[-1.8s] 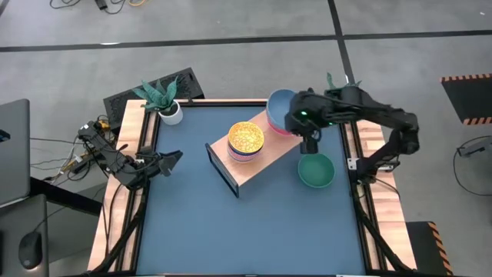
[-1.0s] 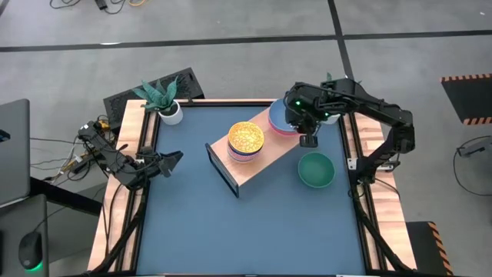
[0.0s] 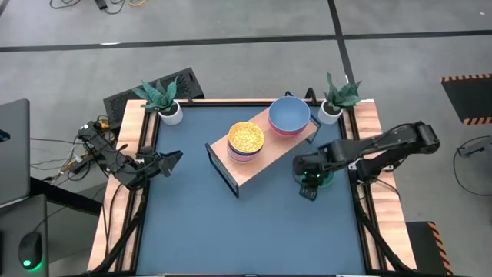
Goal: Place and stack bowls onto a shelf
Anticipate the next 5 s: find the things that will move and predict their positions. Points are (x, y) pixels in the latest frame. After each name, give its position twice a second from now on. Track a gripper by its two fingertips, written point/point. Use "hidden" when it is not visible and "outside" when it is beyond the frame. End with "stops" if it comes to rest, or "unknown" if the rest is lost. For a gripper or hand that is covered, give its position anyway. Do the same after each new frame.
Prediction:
green bowl: (316, 170) (316, 170) (315, 160) (308, 110) (303, 86) (298, 99) (294, 111) stops
robot's right gripper: (303, 189)/(305, 181) (309, 186)/(310, 183) (310, 189)/(310, 189) (316, 131)/(316, 131) (295, 116)/(295, 115) (294, 125)/(294, 125) (294, 126)/(294, 124) (294, 127)/(294, 118) (295, 113)/(298, 103) (294, 119)/(294, 118) (288, 112)/(288, 111)

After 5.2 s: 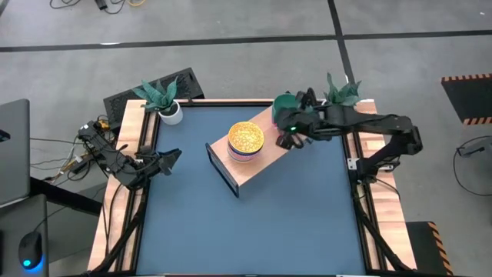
robot's left gripper: (178, 150)/(180, 152) (178, 150)/(180, 152) (181, 155)/(182, 157) (182, 156)/(183, 158) (172, 160)/(167, 167) (185, 176)/(181, 182) (187, 178)/(186, 185) (157, 220)/(148, 226) (181, 200)/(175, 208) (189, 188)/(185, 196) (189, 186)/(185, 194)
robot's right gripper: (281, 115)/(281, 114) (279, 115)/(279, 114) (340, 122)/(341, 121) (326, 140)/(326, 139) (334, 139)/(334, 138) (317, 158)/(317, 157) (308, 166)/(308, 165) (307, 171)/(307, 169) (307, 171)/(307, 170) (307, 171)/(307, 169) (311, 176)/(311, 175)

